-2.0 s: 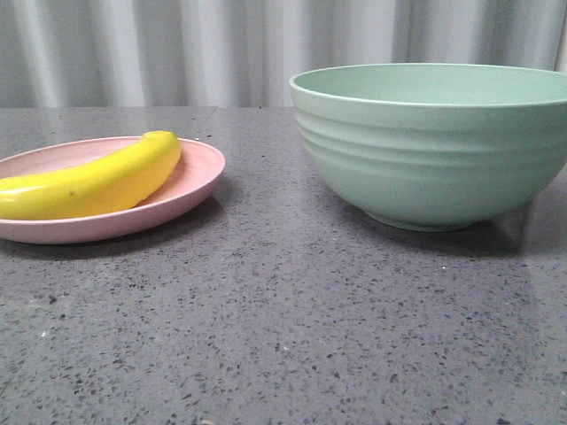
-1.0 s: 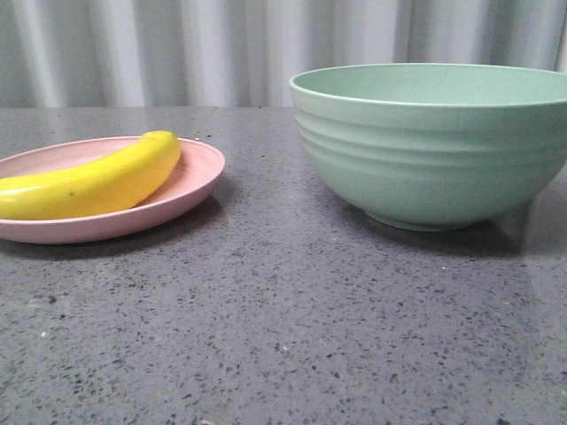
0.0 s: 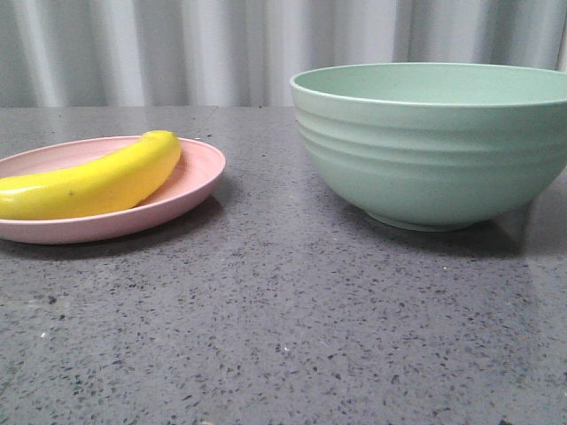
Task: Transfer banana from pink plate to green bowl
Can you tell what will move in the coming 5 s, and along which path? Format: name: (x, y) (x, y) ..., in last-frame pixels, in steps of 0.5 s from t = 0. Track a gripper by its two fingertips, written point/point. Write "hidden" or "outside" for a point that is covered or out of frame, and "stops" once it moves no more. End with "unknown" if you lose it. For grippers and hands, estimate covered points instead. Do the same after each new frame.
yellow banana: (89, 182) (89, 182) (89, 182) (89, 182) (89, 182) (89, 182) (89, 182) (89, 182) (64, 182) (74, 143) (141, 28)
left black gripper: outside outside outside outside outside outside (103, 193)/(53, 173) (108, 210)/(58, 186) (97, 210)/(60, 188) (115, 166)/(80, 145) (217, 40)/(180, 24)

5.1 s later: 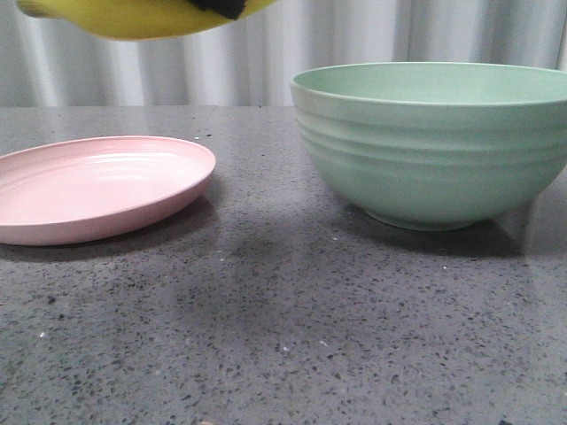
yellow banana: (155, 5) (191, 18) (204, 42) (291, 36) (378, 29) (413, 50) (459, 73) (434, 102) stops
left black gripper: (237, 15)/(200, 0) (269, 35)/(232, 16) (276, 65)/(237, 42) outside outside outside outside outside outside outside outside
right black gripper: outside (348, 7)/(301, 0) (336, 24)/(299, 11) outside outside outside outside outside outside outside outside

